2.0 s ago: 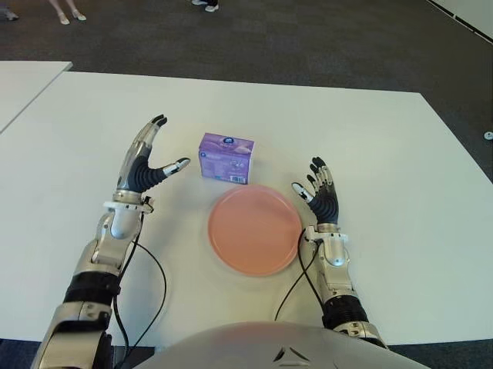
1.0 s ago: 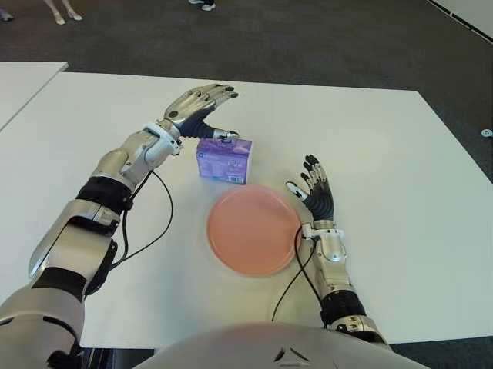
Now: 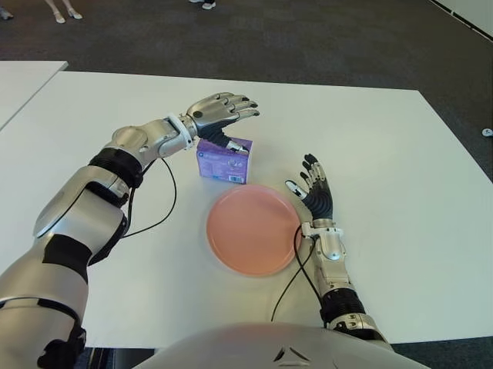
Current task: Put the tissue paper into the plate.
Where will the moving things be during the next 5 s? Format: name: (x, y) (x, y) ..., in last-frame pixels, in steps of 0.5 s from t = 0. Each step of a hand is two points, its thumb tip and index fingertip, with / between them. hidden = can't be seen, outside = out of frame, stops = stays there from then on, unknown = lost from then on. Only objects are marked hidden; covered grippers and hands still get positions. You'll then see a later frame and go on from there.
left robot hand: (248, 151)/(258, 113) (246, 153)/(256, 118) (236, 152)/(244, 119) (230, 151)/(236, 120) (227, 153)/(232, 123) (228, 158)/(234, 130) (228, 162)/(235, 135) (229, 167)/(236, 139) (232, 170)/(239, 138) (237, 169)/(241, 138) (238, 170)/(243, 137)

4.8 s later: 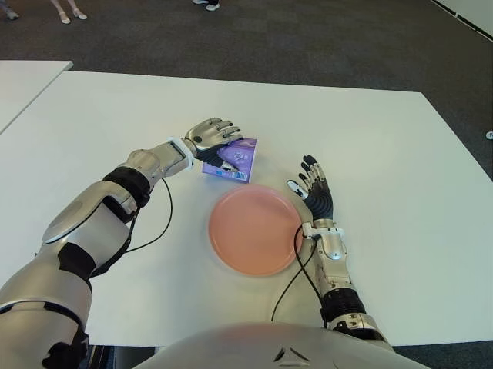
purple tissue pack: (230, 158) (230, 158) (230, 158) (230, 160) (230, 161) (229, 157) (226, 145) (223, 134) (231, 109) (236, 126) (240, 155)
left robot hand: (238, 170)/(243, 138) (237, 171)/(243, 137) (233, 174)/(241, 139) (233, 175)/(241, 142) (234, 176)/(241, 144) (234, 171)/(240, 138) (232, 159)/(236, 124) (230, 147)/(232, 110) (239, 128)/(241, 80) (243, 146)/(249, 98) (244, 173)/(257, 128)

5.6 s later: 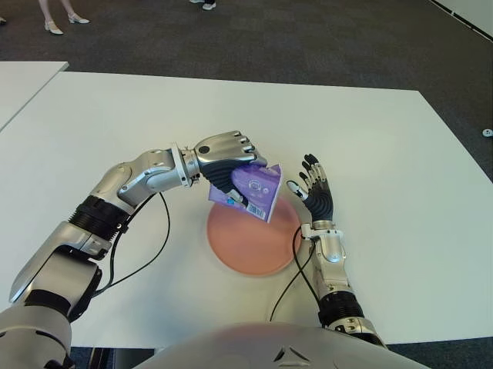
purple tissue pack: (246, 188) (246, 196) (246, 204) (246, 212) (248, 218) (249, 223) (250, 222) (250, 222) (250, 221) stops
left robot hand: (246, 204)/(266, 163) (245, 212)/(265, 174) (243, 219)/(264, 184) (242, 226)/(264, 194) (243, 232)/(267, 199) (244, 237)/(272, 204) (244, 241)/(284, 203) (246, 241)/(286, 201) (245, 239)/(283, 199) (249, 218)/(280, 166) (253, 198)/(277, 134)

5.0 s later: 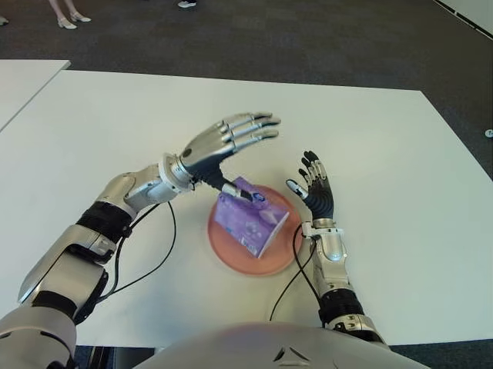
left robot hand: (253, 198)/(277, 134) (239, 167)/(259, 99) (225, 136)/(240, 65) (206, 114)/(216, 52) (205, 103)/(203, 44) (208, 119)/(199, 67) (214, 150)/(200, 110) (220, 163)/(203, 129) (214, 169)/(197, 138) (200, 163)/(178, 136) (190, 161)/(166, 138)

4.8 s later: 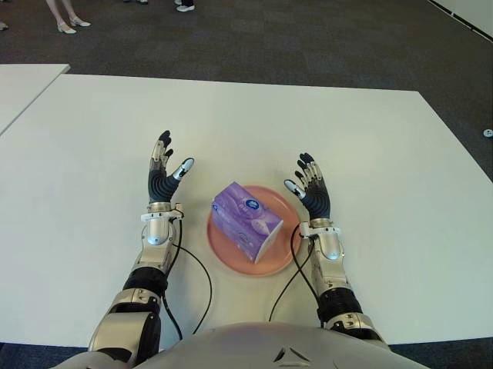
left robot hand: (193, 160)/(169, 135) (191, 163)/(167, 141) (193, 167)/(172, 146) (200, 170)/(182, 148) (209, 174)/(192, 150) (212, 175)/(195, 150) (212, 172)/(192, 148) stops
right robot hand: (285, 181)/(305, 154) (285, 181)/(305, 153) (286, 181)/(306, 153) (287, 180)/(308, 152) (289, 179)/(309, 150) (290, 178)/(311, 150) (292, 178)/(314, 151) (295, 178)/(317, 157) (297, 179)/(320, 162) (298, 181)/(322, 164) (300, 183)/(324, 166)

